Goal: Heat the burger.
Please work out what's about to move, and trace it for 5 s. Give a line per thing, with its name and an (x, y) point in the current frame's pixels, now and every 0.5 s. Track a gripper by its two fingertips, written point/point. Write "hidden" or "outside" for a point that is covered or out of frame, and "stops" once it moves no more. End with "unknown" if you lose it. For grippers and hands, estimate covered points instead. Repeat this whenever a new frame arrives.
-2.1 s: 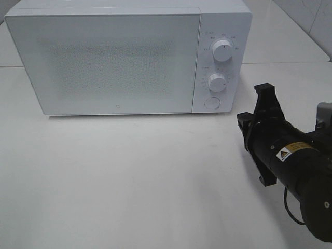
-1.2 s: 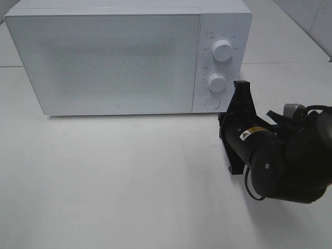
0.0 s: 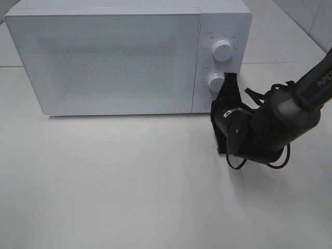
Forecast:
white microwave door: (110, 63) (110, 63) (102, 81) (93, 99) (80, 109) (77, 112) stops
right gripper: (215, 103)/(215, 106) (211, 102)/(211, 105) (210, 101)/(210, 104) (209, 100)/(209, 103) (210, 100)/(210, 104) (215, 101)/(215, 104) (204, 109)/(206, 113) (206, 129)/(208, 133) (215, 149)/(219, 154) (230, 165)/(238, 170) (226, 158)/(231, 166)

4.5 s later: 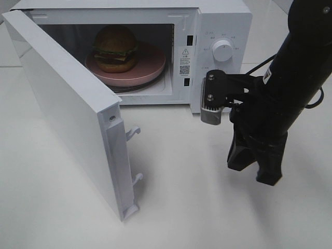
right gripper: (230, 165)/(238, 170) (226, 158)/(231, 166) (222, 150)/(225, 162) (199, 112)/(206, 142) (178, 84)/(184, 120) (157, 72)/(162, 108) (141, 70)/(145, 104) (127, 68)/(131, 101) (122, 66)/(125, 95) (122, 72)/(124, 89) (123, 77)/(124, 85)

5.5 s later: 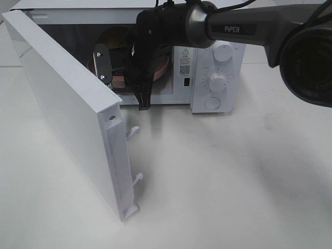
burger: (118, 50) (113, 55) (110, 59) (112, 65) (123, 77) (145, 85) (172, 91) (207, 95) (259, 91) (314, 83) hidden
pink plate: (128, 65) (125, 70) (124, 73) (128, 78) (141, 89) (164, 99) (191, 110) (223, 120) (273, 119) (328, 114) (330, 122)
right gripper: (125, 77)/(126, 85) (129, 81)/(130, 88) (135, 84)/(136, 92) (143, 92)/(145, 100) (159, 106)/(161, 114) (185, 121)/(188, 129) (213, 141)/(217, 151) (245, 159)/(249, 171) (290, 157)/(292, 171) outside outside

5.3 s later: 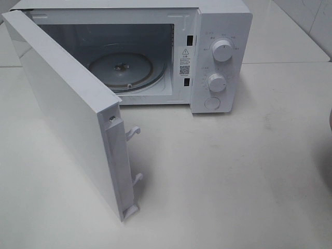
pink plate: (331, 127) hidden (331, 175) stops
right gripper: outside outside (331, 174)/(331, 189) (331, 175)/(331, 193) (331, 176)/(330, 197) (331, 176)/(329, 200) outside outside outside outside outside

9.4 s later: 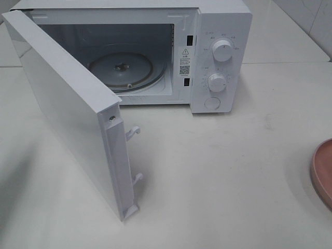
white microwave door: (77, 112) (77, 112) (77, 112) (91, 95) (101, 79) (109, 66) (110, 64) stops
left gripper: outside outside (38, 78)/(41, 83) (67, 67)/(71, 72) (97, 57)/(102, 60) (128, 50)/(133, 52) (147, 56)/(153, 58) (153, 56)/(158, 58) (164, 88)/(169, 90) (172, 140)/(179, 145) (120, 133)/(128, 139)

